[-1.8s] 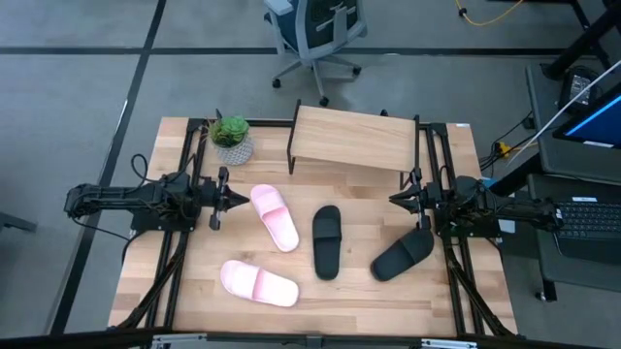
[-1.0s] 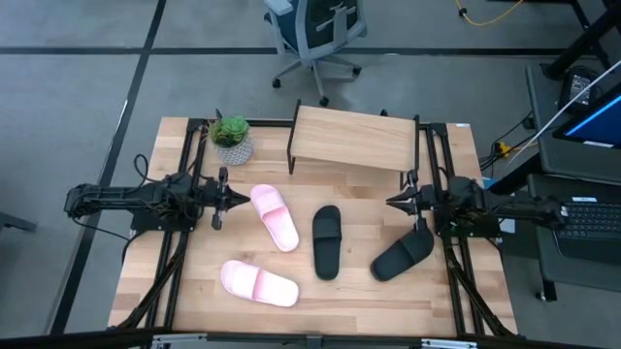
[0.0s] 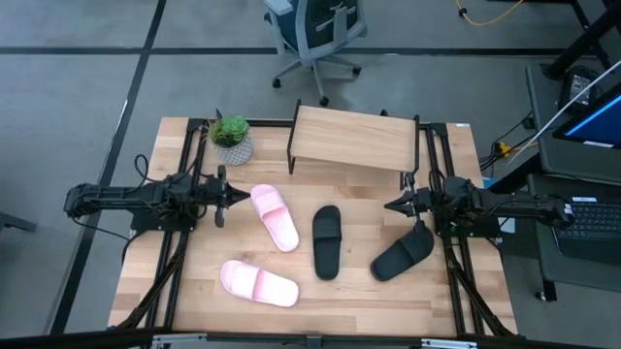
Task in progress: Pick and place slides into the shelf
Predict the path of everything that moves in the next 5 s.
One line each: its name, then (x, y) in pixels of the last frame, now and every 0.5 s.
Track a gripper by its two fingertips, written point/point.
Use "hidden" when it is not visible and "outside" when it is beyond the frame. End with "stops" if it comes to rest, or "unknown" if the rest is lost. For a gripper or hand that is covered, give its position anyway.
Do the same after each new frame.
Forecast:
robot's left gripper: (251, 196)/(251, 196) (252, 199)/(252, 199) (252, 196)/(252, 196) (251, 192)/(251, 192) (250, 198)/(250, 198) (250, 201)/(250, 201) (250, 200)/(250, 200) (250, 200)/(250, 200) (249, 197)/(249, 197) (250, 204)/(250, 204) (248, 221)/(248, 221)

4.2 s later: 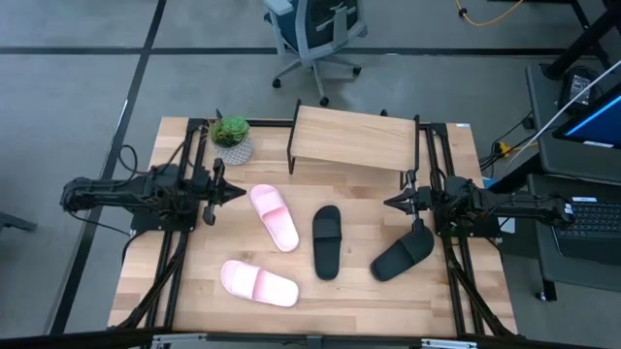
robot's left gripper: (247, 192)/(247, 192) (249, 211)/(249, 211) (249, 228)/(249, 228) (247, 258)/(247, 258) (243, 270)/(243, 270) (243, 273)/(243, 273) (241, 276)/(241, 276) (240, 277)/(240, 277) (240, 277)/(240, 277) (240, 275)/(241, 276) (236, 278)/(240, 283)

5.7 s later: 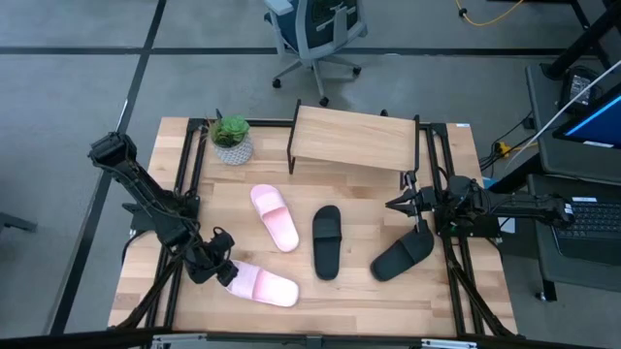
pink slide sandal: (259, 284) (259, 284) (259, 284) (259, 284) (260, 284) (262, 284) (263, 283) (267, 272) (269, 258) stops
robot's left gripper: (232, 272)/(237, 277) (237, 268)/(241, 272) (235, 270)/(240, 274) (239, 276)/(243, 281) (239, 276)/(240, 277) (242, 276)/(242, 277) (244, 273)/(244, 273) (250, 255)/(250, 255) (257, 234)/(257, 234) (256, 232)/(257, 235) (257, 228)/(258, 231)

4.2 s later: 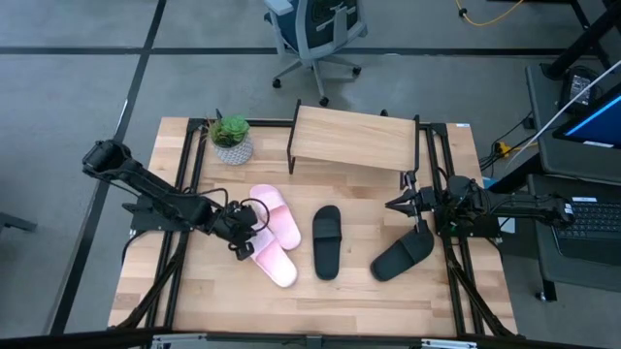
robot's left gripper: (256, 233)/(257, 235) (257, 229)/(258, 232) (257, 228)/(258, 231) (257, 226)/(259, 229) (258, 225)/(260, 228) (258, 230)/(261, 240) (267, 232)/(269, 244) (266, 246)/(269, 257) stops

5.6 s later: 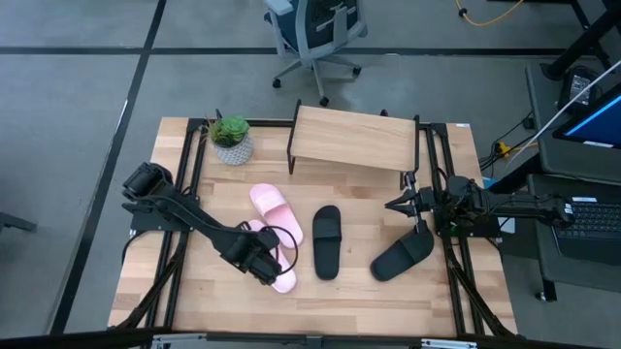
pink slide sandal: (269, 257) (269, 257) (269, 257) (265, 257) (263, 251) (268, 227) (284, 195) (300, 175) (311, 155) (313, 141) (315, 132)
robot's left gripper: (261, 248)/(267, 258) (259, 246)/(263, 254) (260, 248)/(262, 252) (260, 249)/(260, 249) (256, 240)/(256, 240) (265, 216)/(265, 216) (276, 182)/(276, 182) (304, 167)/(304, 167) (311, 142)/(311, 142) (313, 121)/(313, 121) (313, 116)/(313, 116)

